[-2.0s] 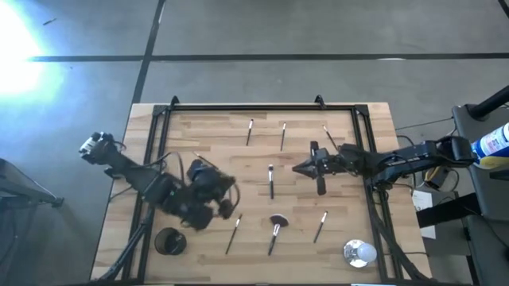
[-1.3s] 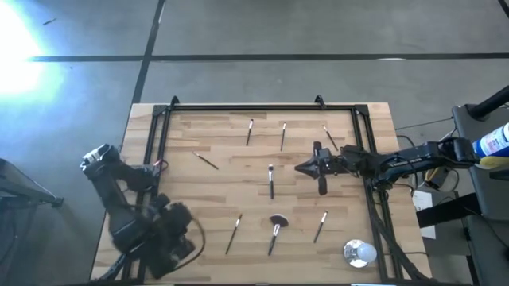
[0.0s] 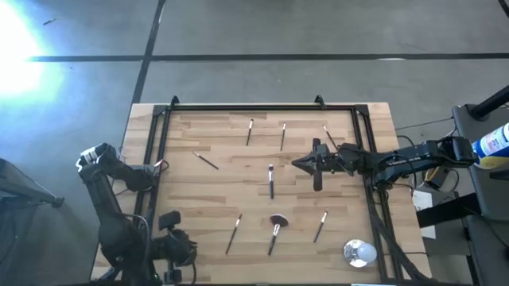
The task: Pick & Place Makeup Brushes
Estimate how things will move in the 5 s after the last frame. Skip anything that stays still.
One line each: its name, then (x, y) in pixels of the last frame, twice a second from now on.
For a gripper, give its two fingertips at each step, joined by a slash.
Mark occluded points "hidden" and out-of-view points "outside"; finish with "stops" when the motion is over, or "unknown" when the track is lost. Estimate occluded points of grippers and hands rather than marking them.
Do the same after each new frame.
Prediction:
flat foundation brush: (271, 182) (271, 182) (271, 182) (271, 182) (271, 182) (271, 182) (271, 182) (271, 182) (267, 181) (252, 180) (229, 196)
robot's left gripper: (196, 245)/(196, 245) (190, 242)/(190, 242) (191, 248)/(192, 250) (191, 250)/(191, 251) (203, 228)/(205, 232) (249, 204)/(250, 204) (267, 168)/(270, 170) (271, 164)/(277, 167) (267, 165)/(270, 166) (259, 156)/(259, 156) (241, 176)/(241, 176)

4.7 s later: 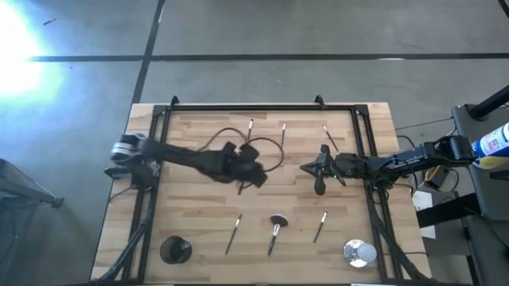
flat foundation brush: (244, 180) (220, 207) (195, 231) (183, 242) (180, 248) stops
thin makeup brush: (331, 138) (331, 138) (331, 138) (331, 138) (331, 138) hidden hidden (331, 138) (331, 138) (329, 138) (317, 142)
robot's left gripper: (254, 159)/(254, 159) (230, 195)/(230, 195) (200, 232)/(200, 232) (189, 236)/(189, 236) (189, 236)/(189, 238) (200, 212)/(200, 212) (228, 174)/(228, 174) (244, 161)/(244, 161) (247, 158)/(247, 158) (247, 158)/(247, 158) (251, 155)/(251, 159)
robot's right gripper: (300, 168)/(300, 168) (300, 167)/(300, 167) (298, 163)/(298, 163) (295, 159)/(295, 159) (294, 159)/(294, 158) (295, 160)/(295, 160) (308, 146)/(308, 146) (325, 131)/(327, 130) (320, 129)/(324, 127) (321, 130)/(321, 129) (309, 127)/(309, 127)

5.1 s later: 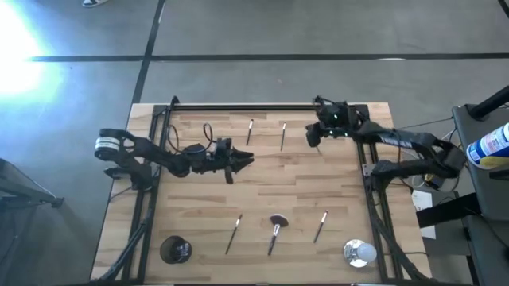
thin makeup brush: (315, 142) (296, 150) (288, 155) (283, 157) (273, 162) (236, 196) (198, 232) (179, 250) stops
robot's left gripper: (253, 155)/(254, 159) (272, 152)/(272, 157) (283, 150)/(283, 156) (286, 150)/(286, 155) (279, 157)/(279, 157) (246, 200)/(246, 200) (196, 248)/(196, 249) (180, 250)/(179, 251) (182, 249)/(182, 253) (189, 240)/(188, 247) (227, 192)/(227, 192)
robot's right gripper: (305, 128)/(305, 128) (294, 137)/(294, 137) (288, 144)/(288, 144) (282, 146)/(282, 146) (288, 146)/(288, 142) (294, 147)/(294, 147) (288, 153)/(289, 153) (277, 158)/(277, 158) (268, 160)/(268, 160) (273, 159)/(273, 159) (282, 164)/(282, 164)

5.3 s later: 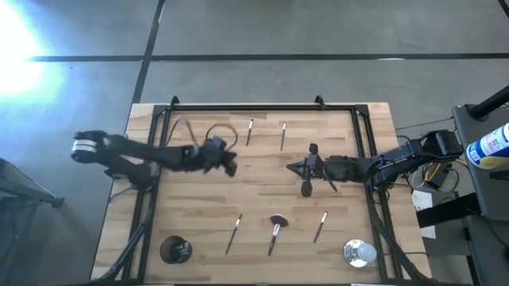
small eyeshadow brush: (250, 132) (250, 132) (250, 132) (246, 131) (239, 144) (221, 176) (195, 215) (187, 241) (183, 250) stops
robot's left gripper: (237, 154)/(237, 154) (249, 124)/(252, 125) (251, 118)/(255, 119) (251, 119)/(252, 119) (251, 120)/(251, 120) (234, 163)/(234, 163) (204, 205)/(204, 205) (199, 237)/(199, 237) (194, 249)/(194, 249) (190, 248)/(190, 248) (190, 246)/(190, 248)

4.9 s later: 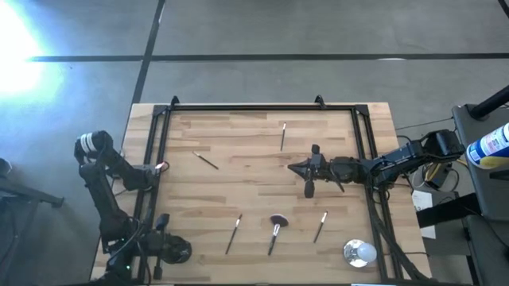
large fan brush: (276, 232) (276, 232) (276, 232) (276, 232) (276, 232) (276, 232) (276, 232) (277, 222) (279, 188) (278, 178) (278, 178)
robot's left gripper: (190, 247)/(190, 248) (192, 238)/(191, 243) (226, 216)/(226, 216) (244, 178)/(244, 178) (244, 163)/(244, 163) (246, 165)/(246, 165) (246, 166)/(246, 166) (246, 166)/(246, 166) (246, 165)/(246, 165) (245, 163)/(245, 163) (241, 162)/(241, 162)
robot's right gripper: (288, 167)/(288, 167) (288, 167)/(288, 167) (288, 167)/(288, 167) (288, 167)/(288, 167) (285, 167)/(285, 167) (288, 188)/(288, 188) (282, 219)/(282, 212) (281, 214)/(281, 213) (288, 174)/(288, 174) (282, 165)/(282, 164) (278, 172)/(283, 168)

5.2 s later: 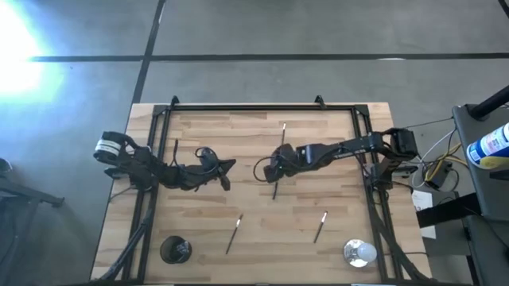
large fan brush: (278, 178) (276, 175) (271, 169) (279, 168) (268, 160) (267, 164) (267, 164) (262, 165) (253, 166) (216, 204) (182, 234)
robot's left gripper: (236, 161)/(236, 161) (234, 160)/(234, 160) (234, 161)/(234, 161) (234, 164)/(234, 164) (252, 172)/(252, 172) (265, 168)/(266, 175) (266, 162)/(267, 168) (271, 163)/(272, 166) (256, 166)/(257, 168) (220, 206)/(220, 208) (186, 236)/(186, 238)
robot's right gripper: (275, 171)/(282, 169) (272, 171)/(280, 169) (269, 168)/(271, 167) (272, 163)/(273, 163) (268, 157)/(268, 156) (267, 161)/(267, 160) (268, 161)/(268, 160) (267, 160)/(267, 160) (275, 159)/(276, 154) (284, 156)/(284, 156) (281, 157)/(281, 157)

